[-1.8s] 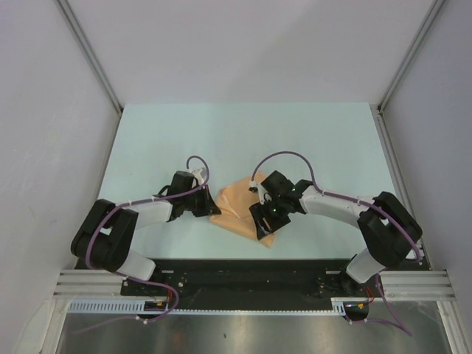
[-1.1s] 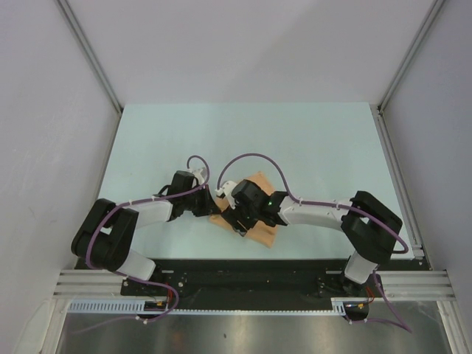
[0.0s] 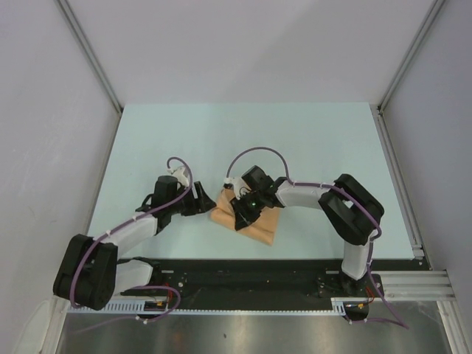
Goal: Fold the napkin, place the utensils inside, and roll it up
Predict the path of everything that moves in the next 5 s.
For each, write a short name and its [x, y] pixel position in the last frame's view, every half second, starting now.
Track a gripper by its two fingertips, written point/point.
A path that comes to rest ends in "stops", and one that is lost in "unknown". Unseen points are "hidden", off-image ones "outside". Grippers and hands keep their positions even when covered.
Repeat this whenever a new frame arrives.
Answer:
robot's left gripper: [201, 207]/[215, 204] [209, 212]/[218, 210] [216, 211]/[216, 211] [217, 210]/[217, 210] [217, 210]/[217, 210] [217, 210]/[217, 210] [218, 207]/[218, 207] [208, 199]/[218, 196] [208, 208]/[218, 205] [215, 211]/[218, 210] [218, 211]/[218, 211]
robot's right gripper: [236, 229]/[238, 228] [236, 229]/[237, 228] [235, 228]/[238, 227] [236, 222]/[245, 217] [234, 234]/[243, 220] [235, 231]/[242, 218] [236, 227]/[241, 219] [235, 224]/[236, 222] [235, 229]/[236, 229] [236, 230]/[237, 229] [236, 223]/[243, 220]

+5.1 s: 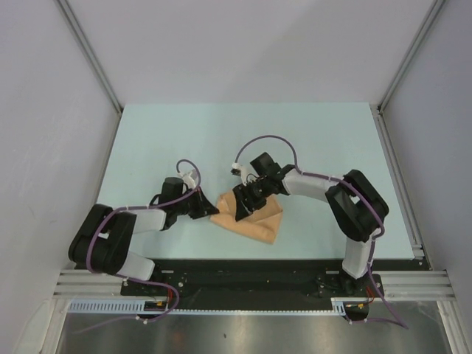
robot's left gripper: [218, 211]/[218, 211] [219, 210]/[219, 210] [219, 210]/[219, 210] [207, 200]/[219, 196] [211, 199]/[220, 197] [219, 205]/[225, 204] [224, 203]/[224, 203] [225, 203]/[225, 203] [225, 203]/[225, 203] [226, 203]/[226, 203] [226, 199]/[227, 199]
robot's right gripper: [236, 220]/[244, 214] [233, 232]/[241, 219] [233, 229]/[239, 217] [235, 220]/[237, 218] [235, 220]/[237, 219] [237, 220]/[238, 219] [239, 219]/[246, 216] [239, 230]/[249, 217] [237, 222]/[247, 208] stops

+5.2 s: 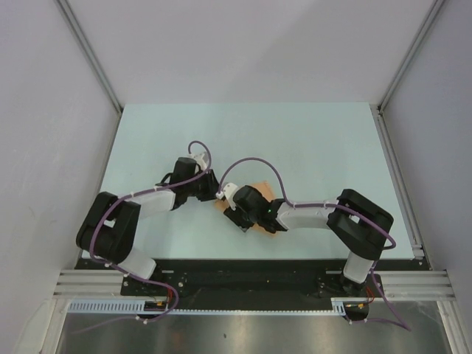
robot's left gripper: [223, 195]/[227, 194] [210, 192]/[215, 190] [220, 193]/[225, 192] [224, 194]/[229, 194] [230, 195]/[230, 195] [232, 194]/[232, 194] [232, 194]/[232, 194] [233, 192]/[233, 192] [228, 184]/[238, 183] [214, 186]/[226, 184] [215, 196]/[226, 195]
robot's right gripper: [237, 222]/[244, 212] [241, 215]/[243, 213] [243, 214]/[244, 213] [243, 213]/[244, 213] [243, 214]/[247, 213] [248, 211]/[258, 205] [246, 219]/[255, 206] [248, 218]/[257, 206] [251, 209]/[254, 206] [246, 218]/[247, 217] [247, 218]/[248, 217]

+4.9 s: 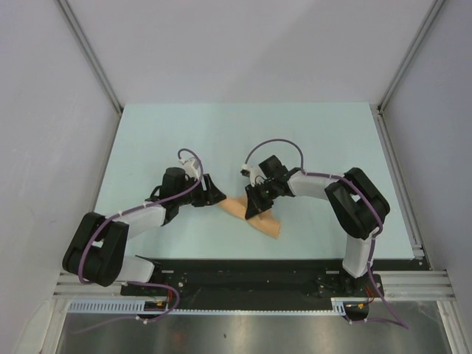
robot's left gripper: [214, 197]/[225, 196] [221, 198]/[226, 197] [228, 193]/[228, 193] [229, 192]/[229, 192] [229, 192]/[229, 192] [229, 189]/[232, 189] [219, 182]/[230, 181] [218, 192]/[229, 190] [229, 195]/[230, 195] [232, 193]/[232, 193] [232, 193]/[232, 193]
robot's right gripper: [247, 218]/[248, 218] [247, 218]/[248, 217] [247, 214]/[256, 211] [242, 213]/[254, 201] [245, 221]/[255, 207] [248, 217]/[256, 208] [246, 220]/[249, 218] [246, 219]/[248, 218] [248, 218]/[250, 218] [250, 204]/[261, 201] [239, 216]/[251, 204]

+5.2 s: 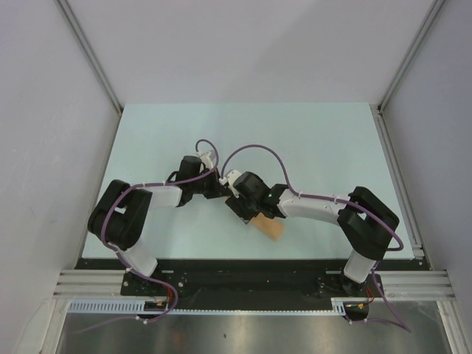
robot's left gripper: [232, 193]/[232, 193] [233, 191]/[233, 191] [227, 187]/[237, 186] [222, 195]/[233, 193] [222, 195]/[232, 193] [232, 192]/[232, 192] [234, 191]/[234, 191] [234, 191]/[234, 191] [234, 190]/[234, 190] [235, 188]/[235, 188] [227, 177]/[235, 174]
robot's right gripper: [241, 215]/[252, 202] [244, 218]/[255, 206] [249, 212]/[253, 209] [244, 222]/[247, 221] [245, 220]/[248, 220] [245, 219]/[248, 220] [248, 203]/[258, 201] [236, 215]/[249, 203] [240, 222]/[251, 207] [245, 220]/[256, 206] [248, 215]/[257, 206]

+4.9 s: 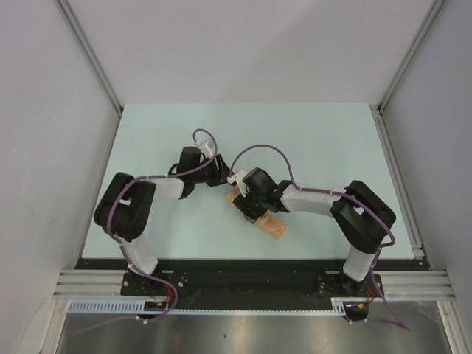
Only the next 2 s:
robot's left gripper: [231, 179]/[238, 177] [217, 175]/[227, 171] [205, 174]/[220, 169] [180, 166]/[198, 160] [162, 160]/[184, 163]
robot's right gripper: [247, 217]/[257, 206] [250, 211]/[258, 205] [248, 211]/[261, 202] [258, 190]/[274, 182] [288, 176]/[308, 173]

